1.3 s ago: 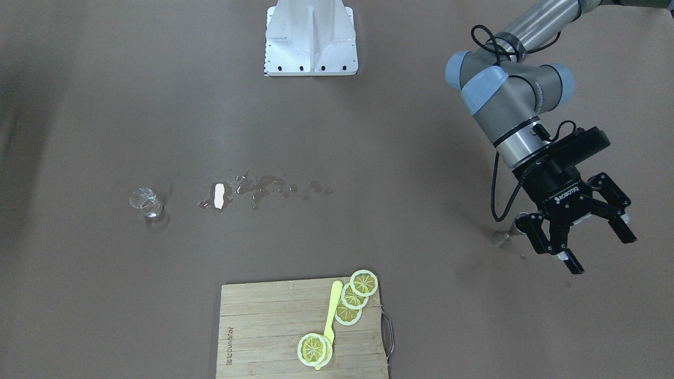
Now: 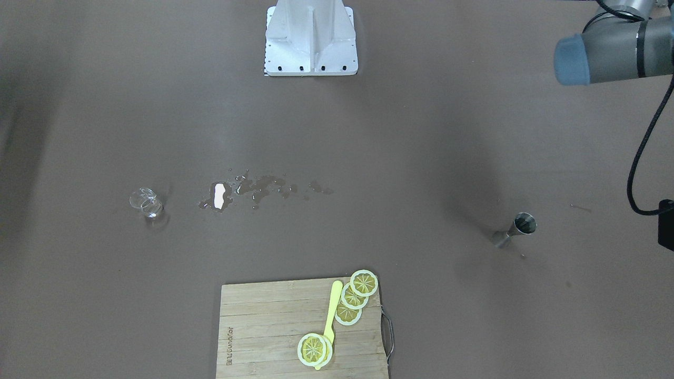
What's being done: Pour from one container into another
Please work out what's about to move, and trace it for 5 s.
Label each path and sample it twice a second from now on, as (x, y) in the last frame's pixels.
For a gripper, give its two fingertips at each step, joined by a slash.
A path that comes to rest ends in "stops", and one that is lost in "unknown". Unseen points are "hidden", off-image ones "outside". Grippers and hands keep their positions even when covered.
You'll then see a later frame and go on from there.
robot's left gripper: outside outside/(665, 245) outside/(671, 204) outside outside outside outside outside stops

